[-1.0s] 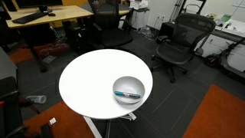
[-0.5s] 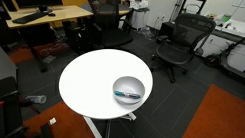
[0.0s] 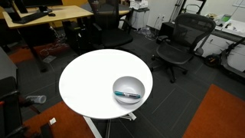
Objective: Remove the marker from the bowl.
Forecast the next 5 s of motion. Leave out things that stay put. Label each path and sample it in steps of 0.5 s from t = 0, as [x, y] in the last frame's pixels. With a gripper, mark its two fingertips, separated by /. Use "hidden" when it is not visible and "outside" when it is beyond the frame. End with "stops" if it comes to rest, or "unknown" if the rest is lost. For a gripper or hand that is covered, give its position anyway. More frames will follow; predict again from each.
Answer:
gripper: [19, 20]/[25, 12] [50, 25]/[56, 18] [77, 38]/[82, 29] [101, 59]/[103, 47] [113, 74]/[114, 62] [118, 83]/[120, 70] [124, 89]/[126, 76] [128, 94]/[129, 81] [131, 98]/[132, 85] [130, 101]/[132, 88] [130, 99]/[131, 94]

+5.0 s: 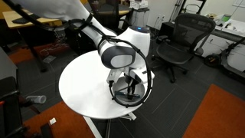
teal-capped marker: [127, 95] [129, 92] [133, 79] [130, 63] [113, 55] [96, 48] [96, 50] [101, 54] [107, 57] [108, 60] [108, 67]
gripper: [130, 99]/[131, 94] [132, 96]/[132, 93] [137, 81]/[137, 79] [134, 65]/[134, 63] [115, 55]/[114, 53] [100, 50]/[100, 48] [100, 51]/[99, 49] [105, 55]/[105, 54] [110, 58]/[110, 56] [111, 61]/[111, 60] [112, 63]/[111, 57]

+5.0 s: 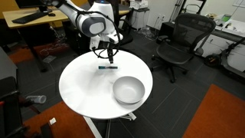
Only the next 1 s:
gripper: [112, 63]/[111, 57] [114, 59]/[113, 51] [113, 50]/[112, 42]

